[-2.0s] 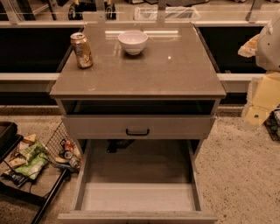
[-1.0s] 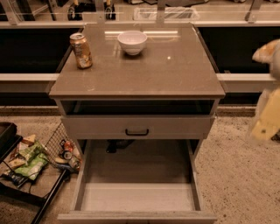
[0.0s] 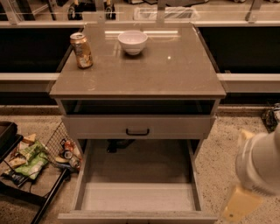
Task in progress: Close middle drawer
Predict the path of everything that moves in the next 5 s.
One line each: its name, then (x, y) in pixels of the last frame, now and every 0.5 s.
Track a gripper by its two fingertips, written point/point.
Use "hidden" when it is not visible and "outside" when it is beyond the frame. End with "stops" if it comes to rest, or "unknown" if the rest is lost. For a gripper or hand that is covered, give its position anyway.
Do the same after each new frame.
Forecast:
gray drawer with black handle: (137, 182) (137, 182) (137, 182) (137, 182) (137, 182) (137, 182) (137, 182) (137, 182) (137, 182) (137, 177) (138, 171)
robot gripper: (242, 133)/(224, 219) (231, 175)/(219, 222) (225, 197)/(214, 222) outside outside outside outside outside outside outside (146, 216)/(142, 222)

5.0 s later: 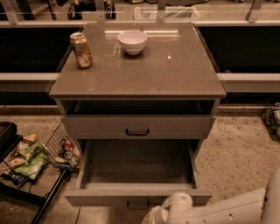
gray drawer with black handle: (138, 171) (138, 165) (138, 162) (138, 160) (138, 158) (138, 153) stops
robot gripper: (146, 216)/(142, 222) (141, 201)/(138, 212) (140, 198)/(137, 209) (139, 194)/(136, 204) (136, 188)/(133, 198) (136, 179)/(132, 189) (136, 164)/(132, 174) (137, 167)/(134, 177) (141, 175)/(138, 187) (146, 183)/(143, 196) (170, 173)/(170, 187)

